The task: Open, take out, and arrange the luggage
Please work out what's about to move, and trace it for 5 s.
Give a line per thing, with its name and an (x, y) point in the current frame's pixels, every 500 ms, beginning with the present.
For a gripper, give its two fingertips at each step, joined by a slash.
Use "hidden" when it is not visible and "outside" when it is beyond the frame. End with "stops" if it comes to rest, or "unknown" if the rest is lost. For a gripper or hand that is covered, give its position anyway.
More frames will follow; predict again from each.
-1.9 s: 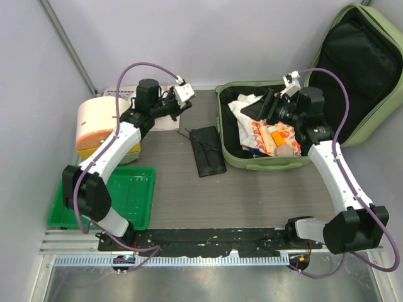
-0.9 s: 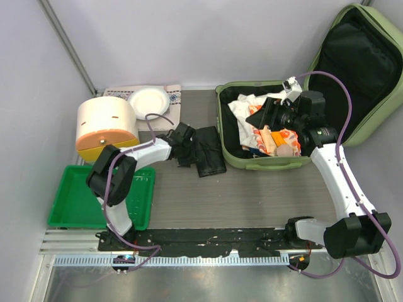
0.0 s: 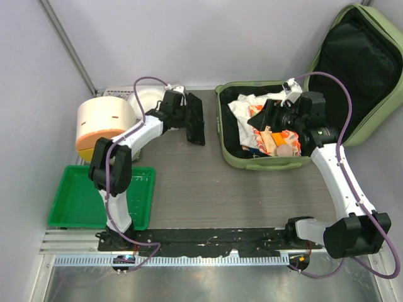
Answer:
black roll-up pouch: (195, 119) (197, 112) (193, 109) stops
green plastic tray: (103, 197) (103, 197) (103, 197) (103, 197) (104, 197) (116, 197) (175, 198) (190, 198) stops
robot's left gripper: (188, 123)/(188, 123) (185, 116)/(185, 116) (176, 107)/(191, 107) (157, 115)/(171, 124) (133, 181)/(135, 192) (157, 193)/(157, 202) (227, 182)/(230, 192) (178, 136)/(188, 149) (106, 149)/(121, 146) (96, 147)/(112, 141) (96, 143)/(112, 137)
robot's right gripper: (249, 121)/(262, 121) (250, 122)/(263, 122) (250, 122)/(263, 122) (250, 132)/(263, 129) (248, 135)/(261, 132) (250, 136)/(262, 133) (259, 140)/(273, 137) (252, 146)/(264, 141) (238, 154)/(249, 147) (259, 132)/(273, 129) (268, 123)/(281, 122)

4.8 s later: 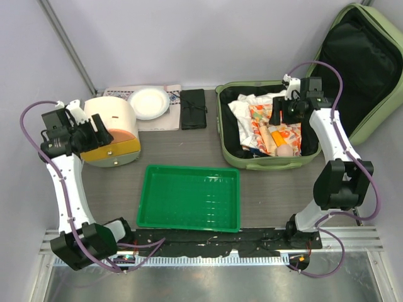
cream organizer with coloured drawers: (108, 131) (108, 131) (108, 131) (109, 131) (109, 131) (112, 130) (115, 130) stops
pink round compact: (285, 151) (285, 151) (285, 151) (285, 151) (285, 151) (285, 151) (285, 151) (285, 152) (250, 128) (186, 115) (135, 126)
robot's left gripper: (95, 143)/(112, 137) (100, 142)/(111, 137) (105, 146)/(108, 144) (109, 160)/(113, 158) (109, 161)/(113, 159) stops
robot's right gripper: (270, 123)/(283, 122) (267, 123)/(279, 122) (267, 123)/(279, 122) (267, 124)/(279, 122) (269, 127)/(279, 125) (277, 143)/(296, 139) (276, 149)/(293, 146) (276, 152)/(291, 149) (256, 125)/(270, 122) (171, 115)/(181, 109) (131, 129)/(140, 120)

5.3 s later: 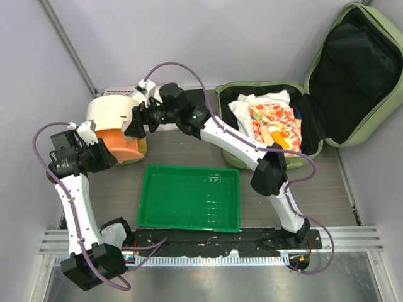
pink round compact: (128, 130) (125, 136) (123, 137) (119, 135) (115, 133) hidden hidden hidden hidden hidden hidden
robot's left gripper: (112, 161)/(116, 160) (112, 162)/(116, 161) (112, 162)/(116, 161) (112, 162)/(116, 161) (111, 155)/(115, 154) (107, 138)/(112, 136) (104, 148)/(121, 145) (109, 150)/(119, 148) (110, 148)/(116, 146) (112, 158)/(116, 157) (112, 169)/(116, 169)
robot's right gripper: (125, 133)/(134, 124) (121, 140)/(131, 130) (119, 143)/(129, 132) (116, 141)/(128, 129) (132, 126)/(144, 115) (143, 124)/(155, 115) (152, 124)/(164, 115) (159, 124)/(171, 115) (161, 123)/(174, 115) (167, 119)/(180, 112) (189, 115)/(202, 111)

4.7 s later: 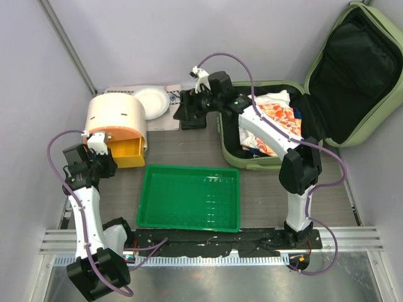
beige cosmetic tube: hidden (267, 138) (267, 138) (267, 138) (267, 138) (268, 138) (269, 140) (268, 136) (229, 124) (167, 129) (143, 144)
robot's right gripper: (175, 117)/(188, 111) (208, 113)/(222, 110) (268, 123)/(277, 122) (268, 133)/(275, 131) (261, 136)/(269, 133) (262, 138)/(271, 135) (263, 146)/(274, 142) (265, 143)/(271, 141) (233, 131)/(238, 127) (170, 138)/(173, 132) (150, 152)/(152, 146)

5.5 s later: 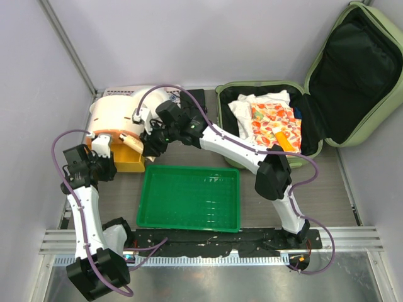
cream organizer with coloured drawers: (118, 132) (118, 132) (118, 132) (118, 132) (118, 132) (119, 132) (120, 131) (122, 126) (122, 124) (122, 121) (122, 121)
beige cosmetic tube: (137, 147) (129, 155) (125, 160) (125, 160) (125, 160) (124, 159) (124, 159) (124, 152) (125, 149) (126, 141) hidden
robot's left gripper: (111, 169)/(116, 170) (112, 169)/(116, 170) (112, 169)/(116, 170) (112, 169)/(116, 170) (112, 169)/(116, 170) (111, 169)/(116, 170) (112, 169)/(116, 169) (113, 161)/(117, 161) (115, 159)/(119, 158) (116, 149)/(119, 148) (113, 144)/(124, 142)
robot's right gripper: (144, 154)/(146, 148) (137, 155)/(142, 144) (142, 149)/(145, 142) (218, 110)/(227, 104) (282, 129)/(292, 127) (280, 140)/(290, 137) (279, 148)/(290, 144) stops

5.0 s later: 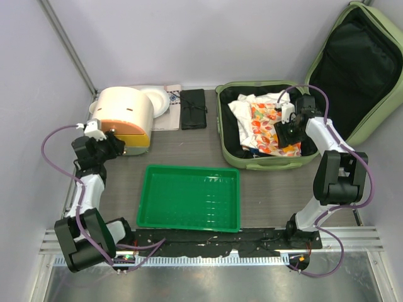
robot's left gripper: (114, 144)/(124, 142) (110, 153)/(129, 155) (114, 153)/(125, 153) (115, 152)/(126, 151) (121, 162)/(128, 168) (118, 156)/(125, 161) (121, 153)/(128, 158) (120, 152)/(127, 156) (122, 151)/(127, 154) (125, 154)/(125, 154) (122, 158)/(130, 162)

